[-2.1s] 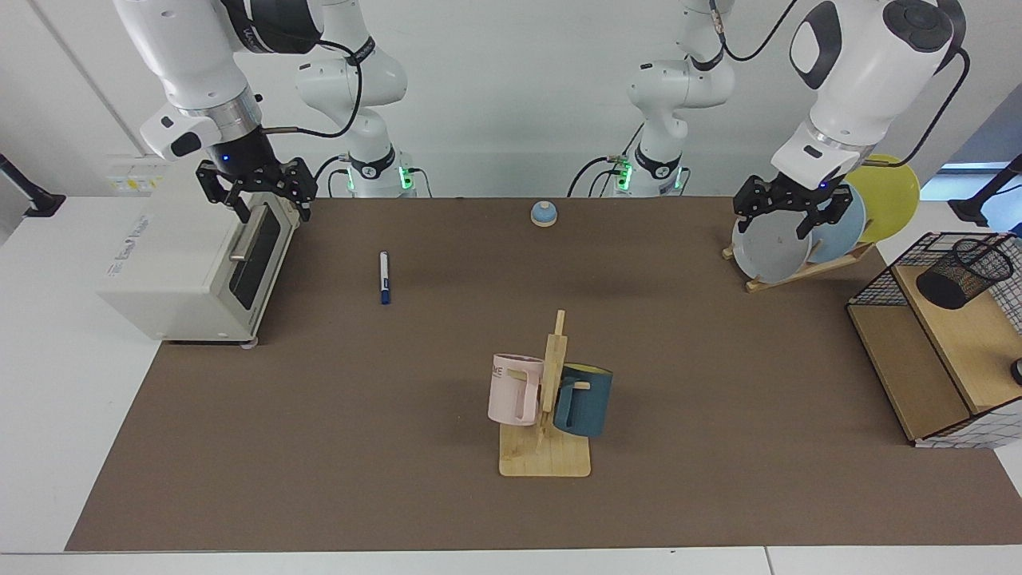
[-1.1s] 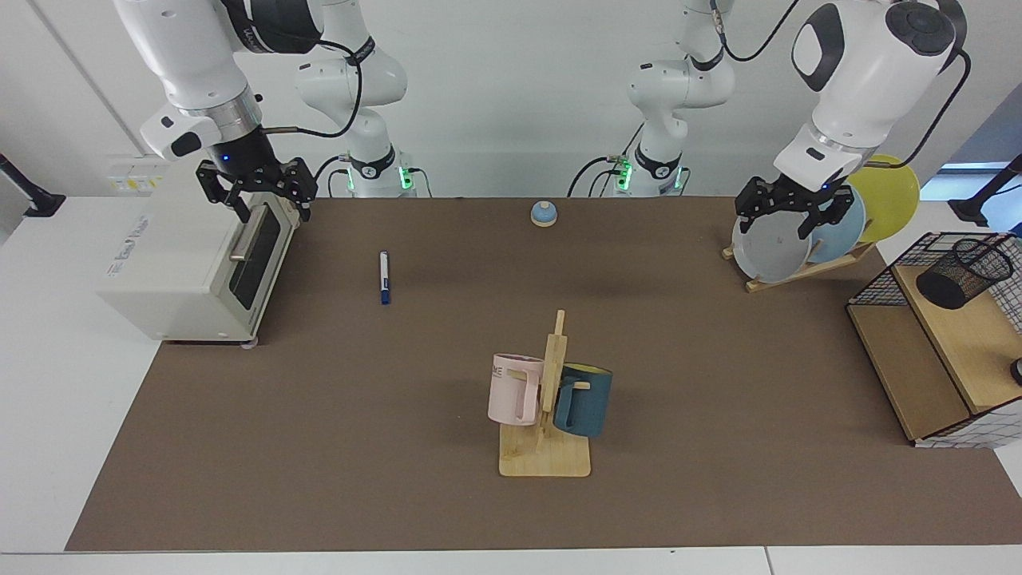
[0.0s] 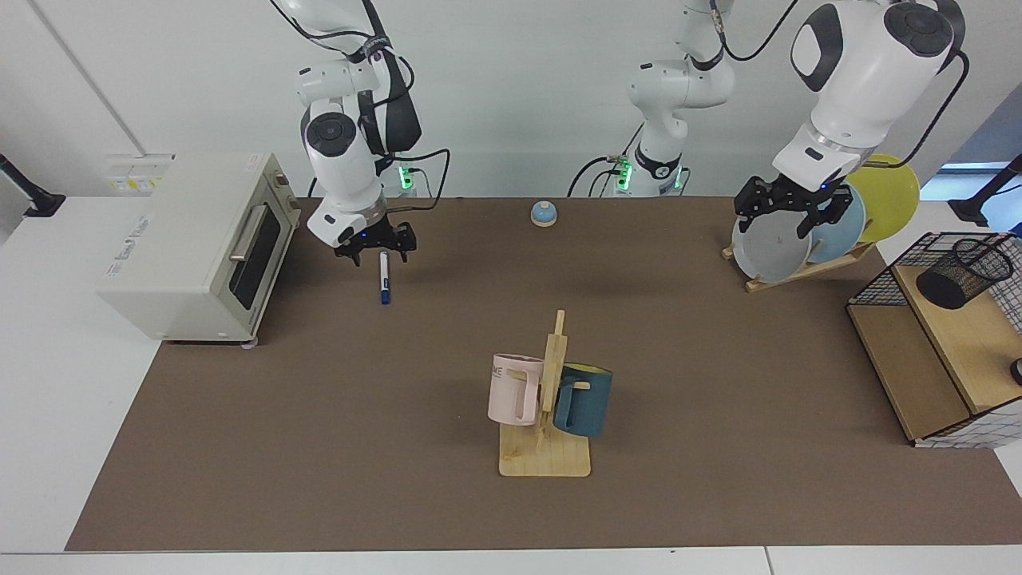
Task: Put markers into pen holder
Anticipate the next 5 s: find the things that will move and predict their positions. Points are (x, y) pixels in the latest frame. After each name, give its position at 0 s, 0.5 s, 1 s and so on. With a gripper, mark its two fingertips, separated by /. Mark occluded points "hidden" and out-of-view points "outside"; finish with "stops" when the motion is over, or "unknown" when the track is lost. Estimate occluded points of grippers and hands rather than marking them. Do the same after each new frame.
white marker with blue cap: (385, 278) (385, 278) (385, 278) (385, 278) (386, 278) (392, 277) (413, 264) (450, 253) (523, 248) (551, 251) (592, 253)
robot's left gripper: (744, 230)/(799, 235) (744, 229)/(799, 234) (744, 229)/(798, 234) (743, 229)/(798, 234) (742, 229)/(797, 234) (742, 229)/(796, 234) (740, 225)/(794, 238) (731, 219)/(782, 244) (723, 215)/(764, 253) (693, 213)/(718, 256) (662, 212)/(675, 252)
robot's right gripper: (360, 263)/(403, 259) (366, 273)/(407, 270) (364, 275)/(403, 273) (367, 279)/(402, 279) (379, 282)/(390, 282) (384, 280)/(391, 281) (407, 267)/(413, 268) (466, 252)/(471, 255) (518, 251)/(522, 256) (570, 251)/(572, 257) (614, 259)/(616, 265)

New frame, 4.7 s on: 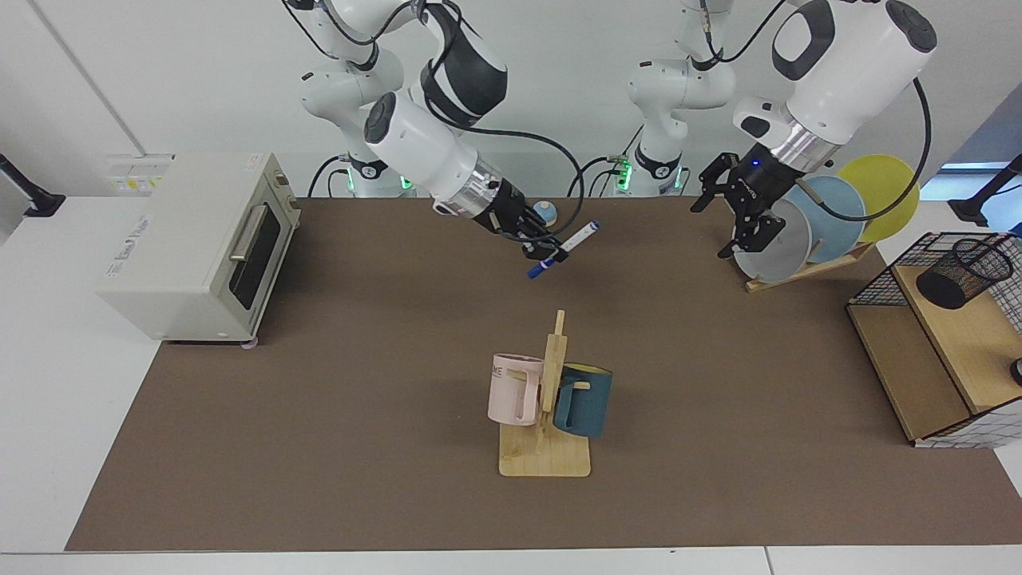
white marker with blue cap: (564, 251) (612, 254) (618, 257) (619, 257) (620, 256) (627, 255) (684, 262) (825, 257) (926, 229) (994, 224) (1016, 238)
robot's left gripper: (676, 213)/(694, 254) (650, 215)/(659, 252) (638, 229)/(642, 252) (634, 240)/(635, 247) (633, 240)/(634, 247) (641, 240)/(642, 247) (740, 253)/(744, 260) (835, 241)/(840, 248) (938, 198)/(945, 206) outside outside
robot's right gripper: (600, 252)/(602, 258) (615, 261)/(617, 267) (615, 260)/(617, 266) (616, 259)/(618, 265) (616, 258)/(619, 266) (607, 242)/(618, 275) (557, 229)/(585, 255) (454, 221)/(494, 238) (335, 232)/(384, 239) (256, 232)/(312, 232) (244, 233)/(301, 232)

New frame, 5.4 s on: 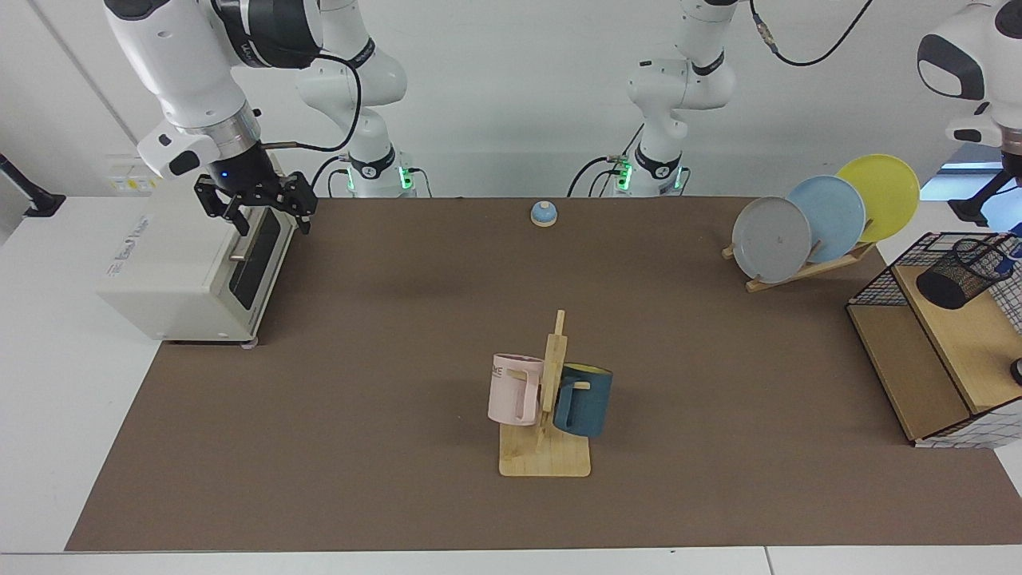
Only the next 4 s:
white marker with blue cap: (1019, 246) (997, 252) (983, 259) stops
robot's left gripper: outside outside (998, 219)/outside (892, 250)/(923, 290) (765, 249)/(813, 277) (710, 251)/(761, 268) (731, 248)/(785, 259) (747, 220)/(802, 224) (743, 218)/(798, 224)
robot's right gripper: (248, 233)/(305, 231) (248, 233)/(305, 231) (248, 233)/(305, 231) (255, 221)/(311, 219) (244, 222)/(300, 218) (247, 221)/(303, 218) (234, 219)/(289, 218) stops

